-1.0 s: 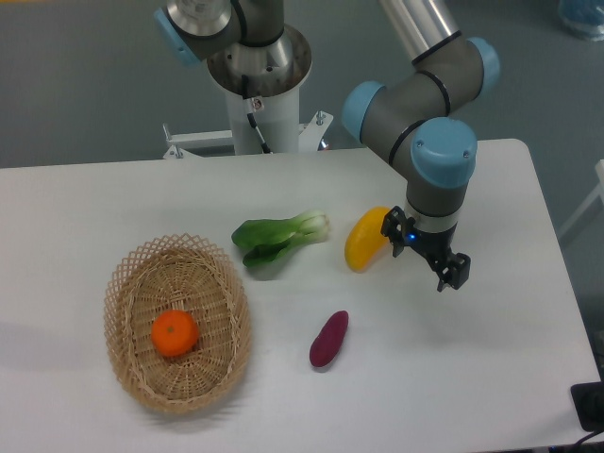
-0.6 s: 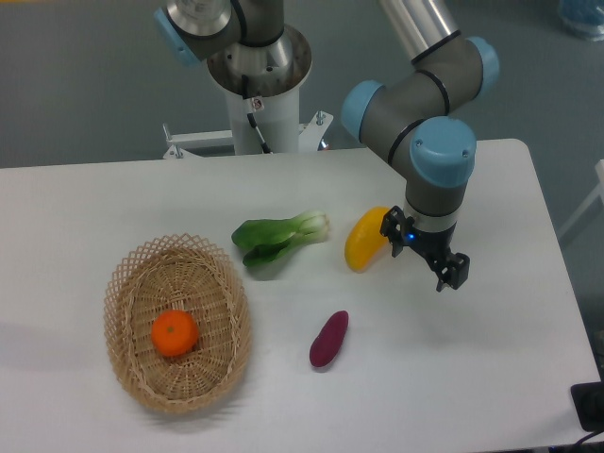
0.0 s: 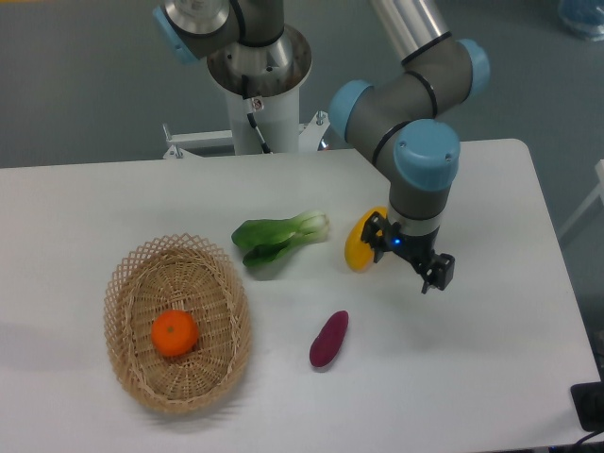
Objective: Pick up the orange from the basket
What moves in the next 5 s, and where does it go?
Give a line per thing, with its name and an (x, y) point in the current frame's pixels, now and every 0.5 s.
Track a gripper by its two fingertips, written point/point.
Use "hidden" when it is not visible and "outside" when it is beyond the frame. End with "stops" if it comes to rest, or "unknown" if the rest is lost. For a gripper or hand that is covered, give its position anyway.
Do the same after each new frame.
orange: (175, 333) (175, 333) (175, 333) (175, 333) (175, 333) (175, 334) (175, 338) (194, 334) (215, 329) (253, 321) (311, 308)
gripper: (429, 285)/(385, 256) (357, 305)/(312, 277) (275, 334)/(227, 307) (218, 335)/(174, 306) (207, 336)/(161, 311) (198, 339)/(152, 316) (200, 340)/(161, 323) (184, 341)/(171, 336) (192, 339)/(178, 334) (256, 320)/(243, 315) (323, 308)/(308, 302)

